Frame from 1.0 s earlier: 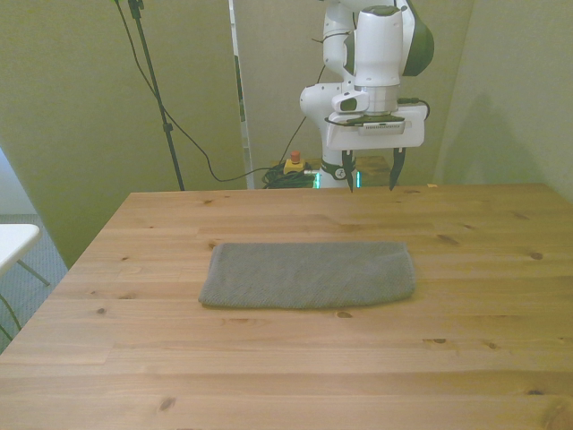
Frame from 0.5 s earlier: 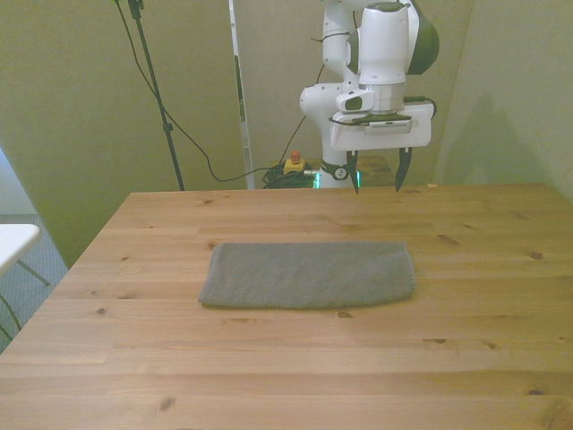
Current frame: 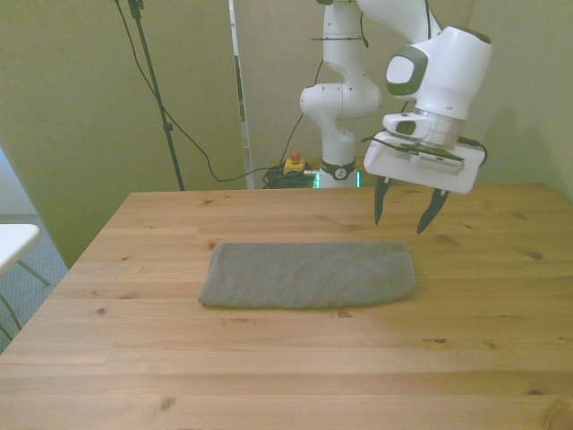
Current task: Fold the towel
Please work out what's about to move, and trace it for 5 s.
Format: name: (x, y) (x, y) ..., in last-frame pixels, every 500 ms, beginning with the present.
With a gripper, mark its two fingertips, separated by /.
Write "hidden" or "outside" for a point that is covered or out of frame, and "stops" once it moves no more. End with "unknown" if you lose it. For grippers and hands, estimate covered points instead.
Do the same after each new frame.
grey towel: (309, 274) (309, 274) (309, 274) (309, 274) (309, 274) (309, 274) (309, 274) (309, 274) (307, 274) (301, 269) (283, 264)
gripper: (380, 223)/(418, 232) (412, 245)/(448, 258) (413, 245)/(449, 259) (412, 246)/(447, 260) (403, 247)/(437, 262) (387, 249)/(420, 265) (373, 249)/(404, 266) (373, 252)/(394, 264) (376, 255)/(384, 260) (364, 235)/(365, 236) (321, 210)/(322, 211)

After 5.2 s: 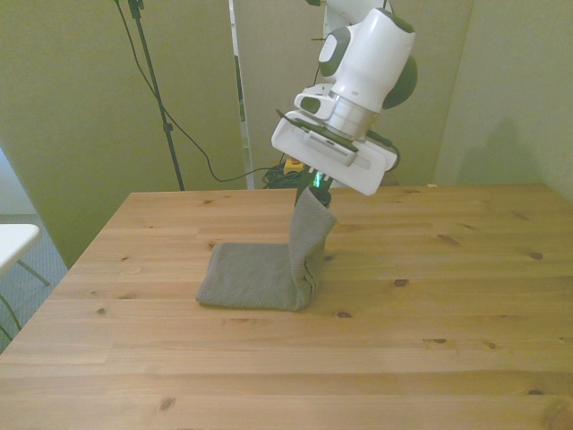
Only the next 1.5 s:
grey towel: (273, 262) (254, 262) (243, 263) (241, 265)
gripper: (301, 213)/(302, 213) (261, 212)/(262, 213) (246, 221)/(248, 222) (231, 216)/(238, 220)

